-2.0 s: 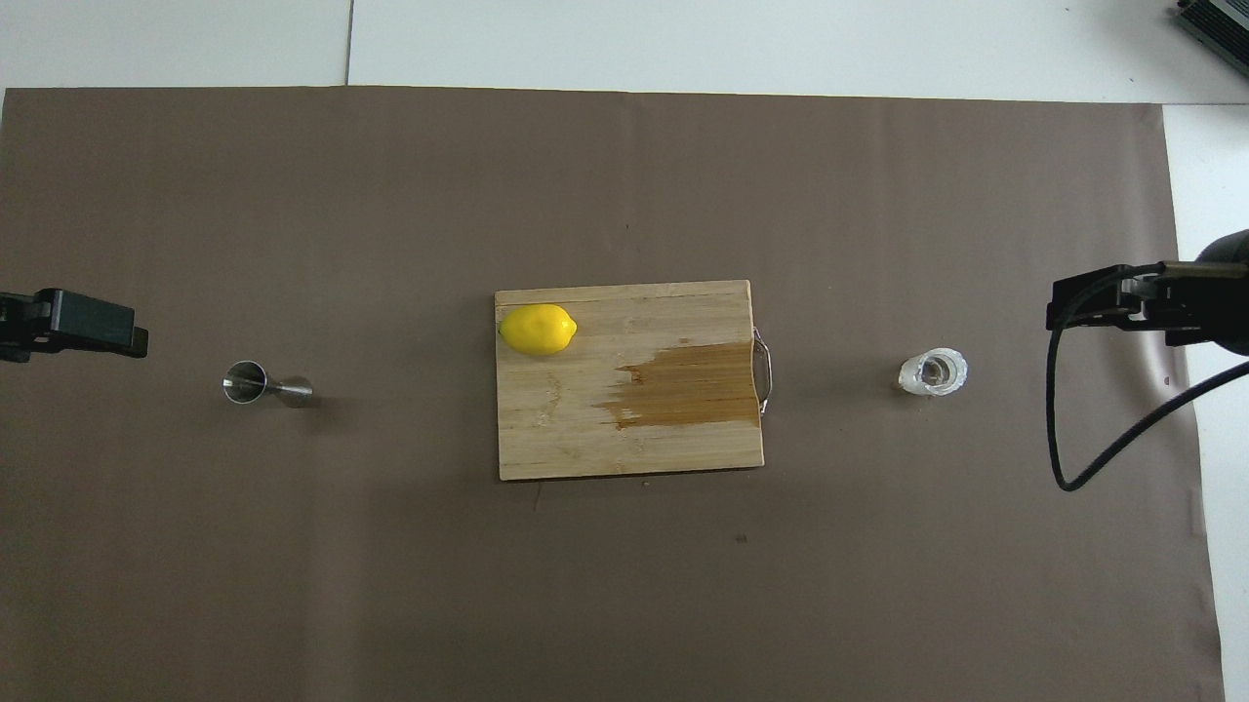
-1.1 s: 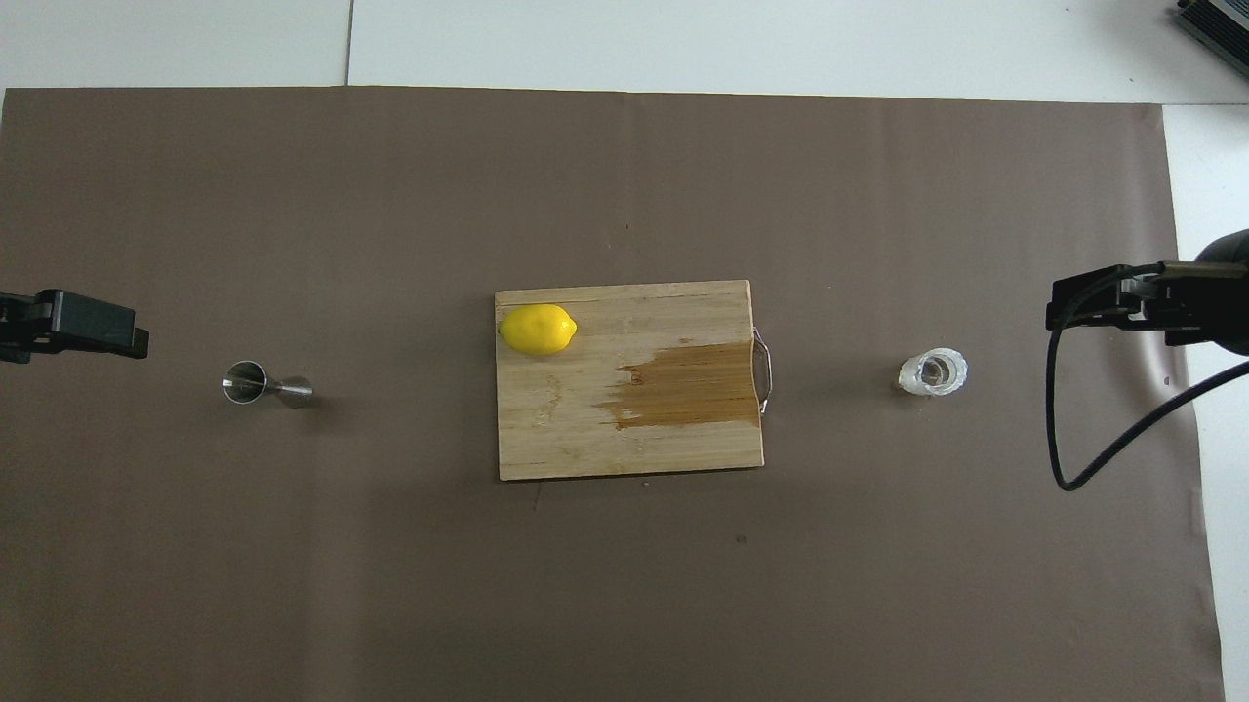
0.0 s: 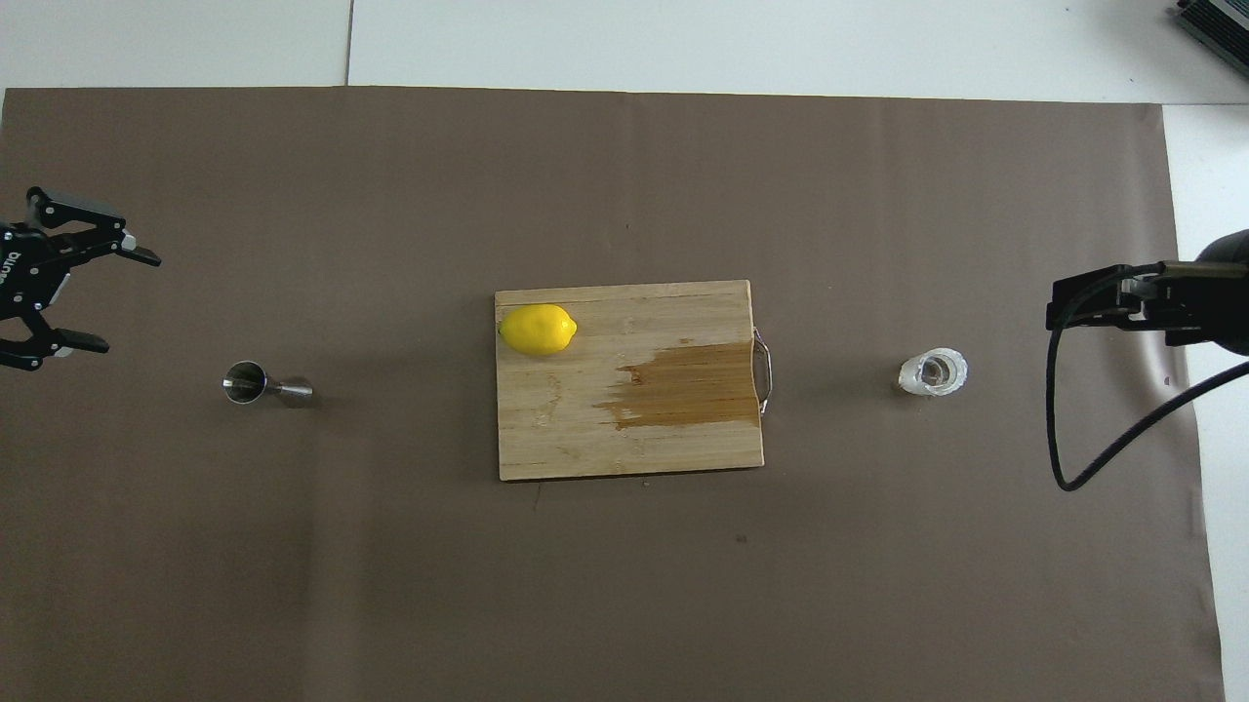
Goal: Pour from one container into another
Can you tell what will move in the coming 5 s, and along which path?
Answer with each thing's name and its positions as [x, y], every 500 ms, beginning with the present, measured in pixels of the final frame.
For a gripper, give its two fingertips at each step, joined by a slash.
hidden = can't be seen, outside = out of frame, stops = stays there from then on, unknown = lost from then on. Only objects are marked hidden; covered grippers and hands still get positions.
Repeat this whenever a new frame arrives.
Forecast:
metal jigger: [265, 386] [265, 386] [265, 386] [265, 386] [265, 386] [265, 386] [265, 386] [265, 386] [265, 376] [291, 333] [425, 307]
robot's left gripper: [151, 265]/[100, 343] [139, 275]/[132, 365] [157, 320]/[185, 398] [198, 368]/[236, 432] [220, 364]/[264, 422] [223, 363]/[268, 420] [224, 362]/[269, 417] [235, 366]/[266, 403] [238, 361]/[263, 391] [254, 299]/[277, 337] [414, 280]/[436, 320]

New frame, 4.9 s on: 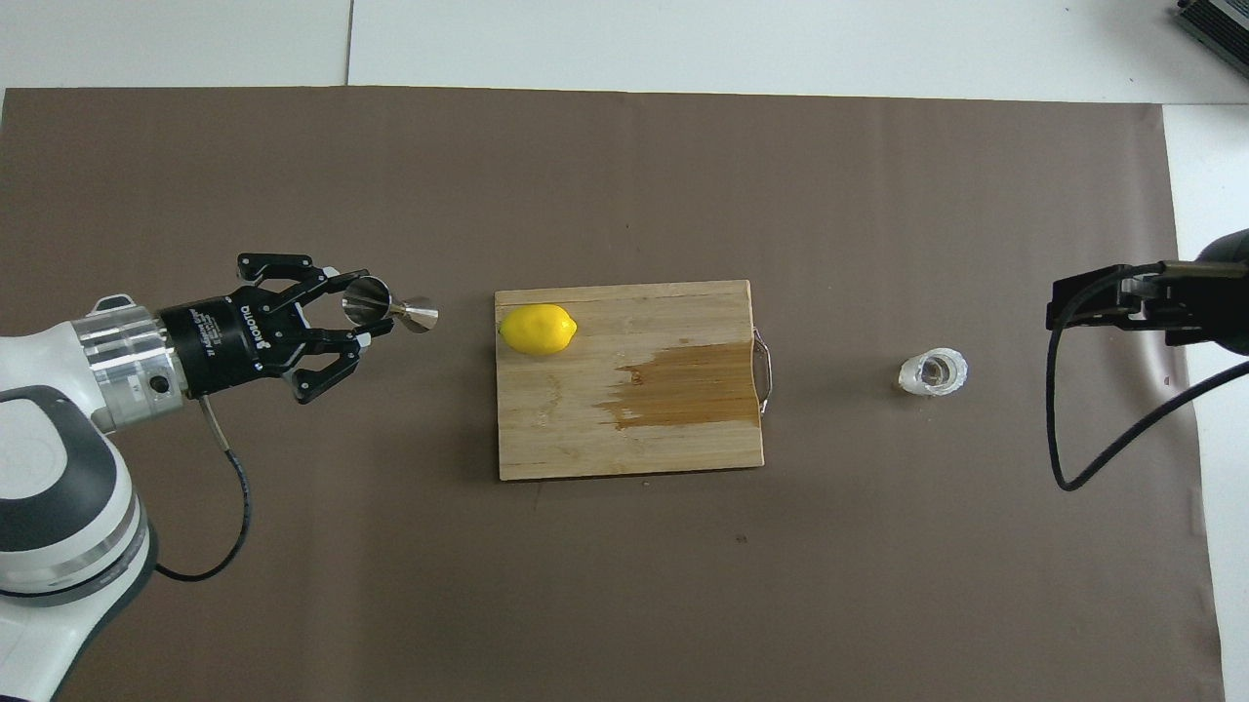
metal jigger: [384, 306] [527, 308] [634, 333] [711, 353] [725, 363] stops
robot's left gripper: [375, 280]/[395, 322] [508, 282]/[537, 318] [634, 305]/[667, 338] [701, 333]/[731, 364] [718, 345]/[746, 376] [718, 345]/[746, 376] [706, 338]/[750, 385] [702, 313]/[757, 376] [657, 269]/[706, 337] [596, 202]/[646, 276] [534, 121]/[574, 207]
robot's right gripper: [1169, 331]/[1055, 317] [1169, 331]/[1055, 317] [1169, 331]/[1055, 317] [1169, 331]/[1055, 317] [1169, 331]/[1055, 317] [1181, 336]/[1067, 321] [1174, 335]/[1060, 326] [1153, 325]/[1048, 346] [1097, 324]/[1031, 392] [1043, 335]/[1033, 420] [982, 336]/[996, 409]

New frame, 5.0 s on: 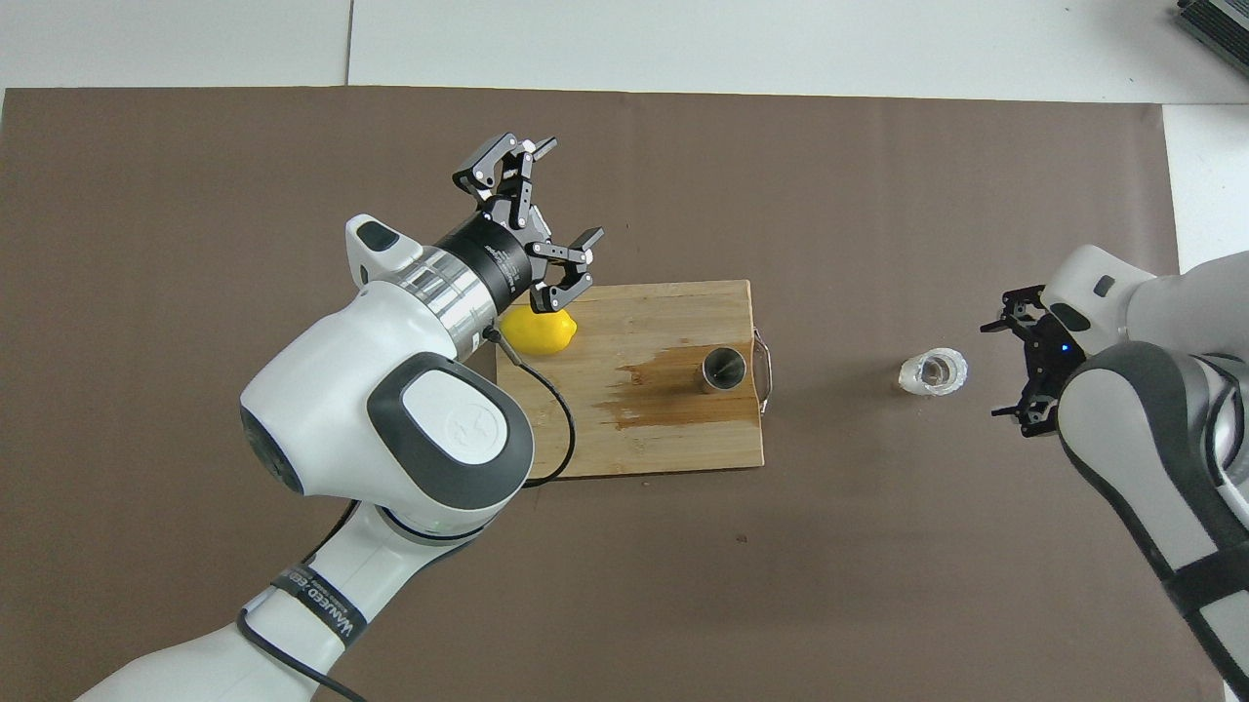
small clear glass: [933, 372] [933, 372] [933, 372] [936, 384] [935, 381] [890, 350] [837, 332] [812, 330] [765, 347] hidden hidden
robot's left gripper: [534, 121]/[574, 207] [519, 115]/[507, 202] [462, 204]/[404, 262] [327, 276]/[244, 308] [246, 300]/[153, 325] [170, 309]/[74, 321] [171, 321]/[74, 330] [173, 325]/[73, 332] [161, 349]/[51, 352] [180, 355]/[70, 355] [179, 355]/[69, 355]
robot's right gripper: [982, 336]/[996, 409] [947, 348]/[961, 417] [928, 357]/[939, 423] [932, 370]/[938, 410] [932, 359]/[935, 395] [888, 335]/[888, 374] [843, 319]/[838, 359] [805, 319]/[802, 360] [786, 321]/[788, 361] [784, 317]/[791, 357] [787, 309]/[797, 348]

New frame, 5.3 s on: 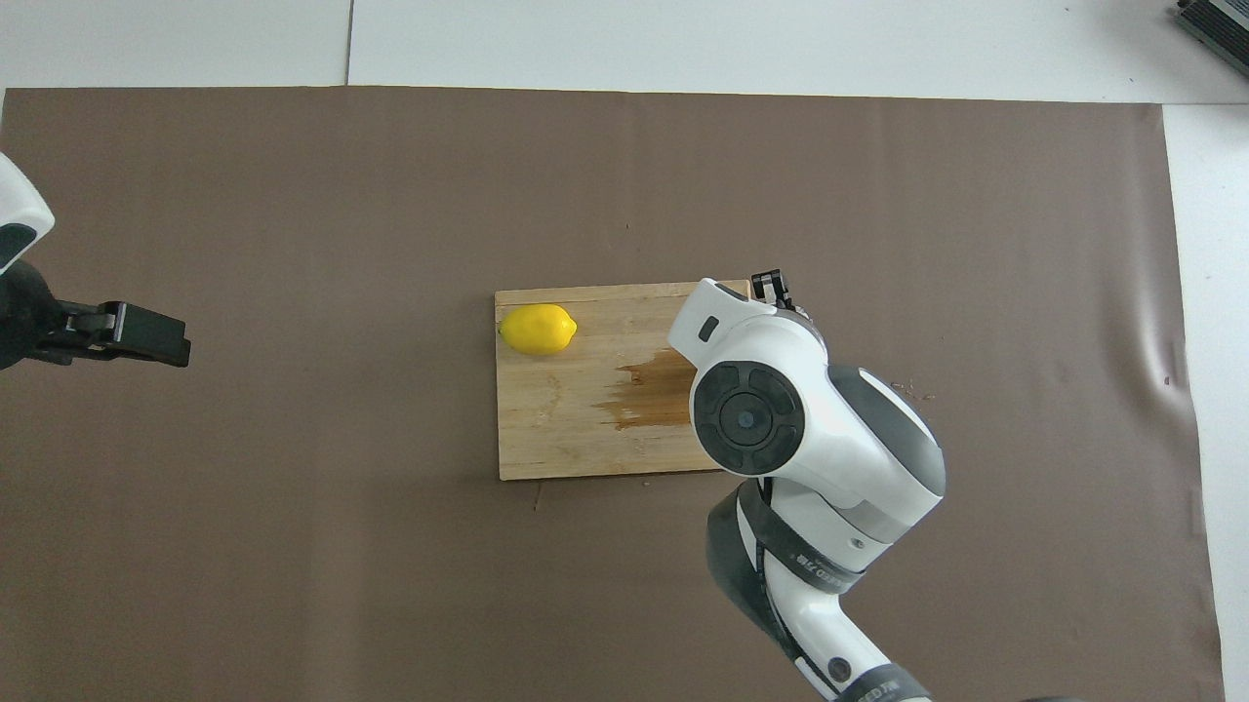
small clear glass: hidden [784, 346] [789, 349] [790, 350] [787, 347] [784, 347] [784, 345] hidden hidden [890, 359] [950, 376]
robot's right gripper: [772, 318]/[782, 357] [785, 323]/[797, 362] [796, 328]/[809, 367] [791, 330]/[803, 369] [789, 322]/[800, 362] [785, 324]/[795, 364] [786, 326]/[792, 367] [790, 332]/[792, 374] [823, 336]/[823, 378] [908, 350]/[913, 388] [951, 367]/[959, 402]

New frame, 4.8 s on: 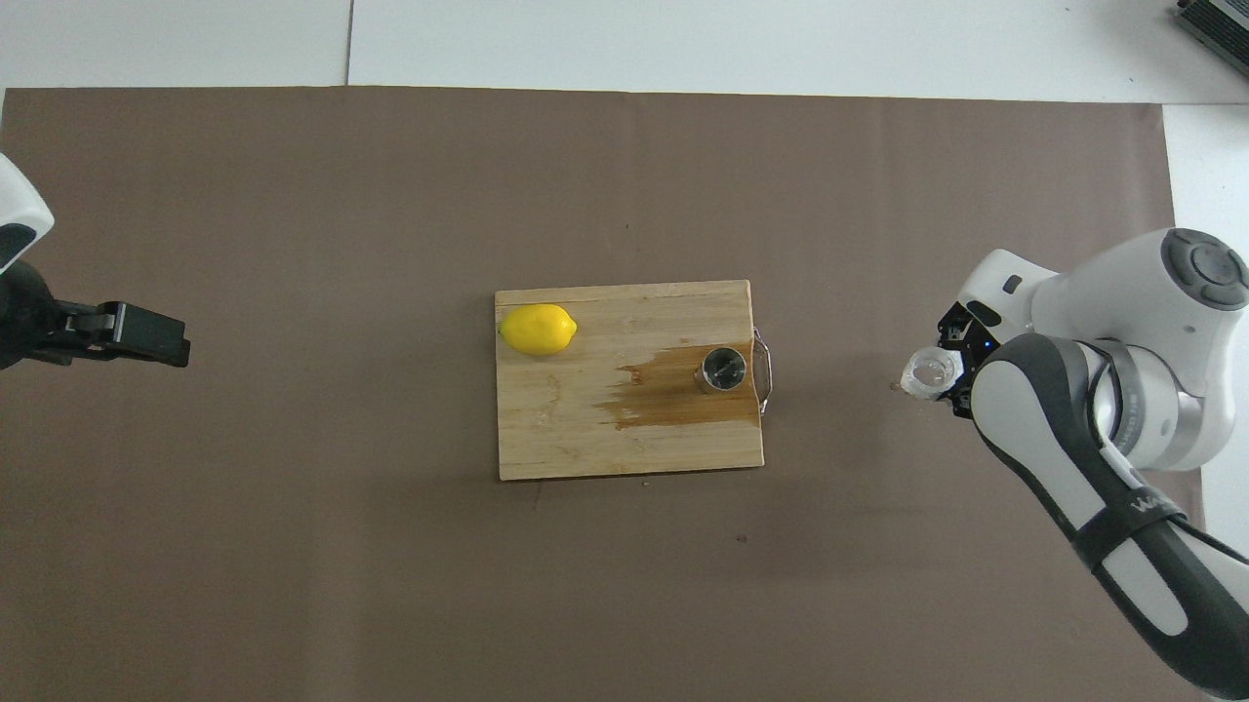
small clear glass: [931, 372] [976, 380] [971, 386] stops
robot's right gripper: [934, 362]/[941, 398] [973, 369]/[982, 404] [970, 374]/[980, 407] [966, 366]/[984, 424] [993, 341]/[1002, 413] [1078, 267]/[1053, 347] [1119, 192]/[1041, 260] [1146, 215]/[1037, 227] [1179, 283]/[1065, 271] [1194, 313]/[1080, 299] [1210, 342]/[1095, 326]

